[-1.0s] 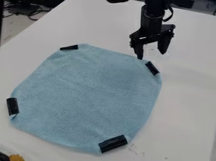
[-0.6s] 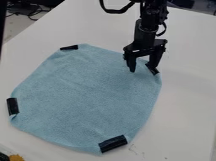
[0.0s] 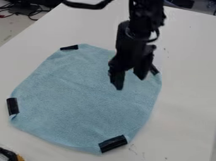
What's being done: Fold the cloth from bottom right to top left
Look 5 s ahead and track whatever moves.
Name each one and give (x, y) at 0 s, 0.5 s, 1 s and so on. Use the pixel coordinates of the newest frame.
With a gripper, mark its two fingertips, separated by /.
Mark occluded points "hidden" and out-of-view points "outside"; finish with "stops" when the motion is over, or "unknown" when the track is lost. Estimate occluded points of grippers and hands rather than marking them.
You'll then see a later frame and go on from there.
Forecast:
light blue cloth with black taped corners: (86, 96) (86, 96) (86, 96) (86, 96) (86, 96) (86, 94) (86, 88) (84, 82) (84, 81) (85, 80) (85, 79)
black robot gripper: (119, 90)/(142, 80) (122, 133)/(142, 115) (114, 152)/(132, 130) (110, 160)/(125, 141) (114, 155)/(123, 145) (119, 143)/(123, 141) (115, 114)/(118, 112) (101, 86)/(105, 85) (93, 77)/(102, 74) (86, 72)/(102, 67) (80, 67)/(101, 60)

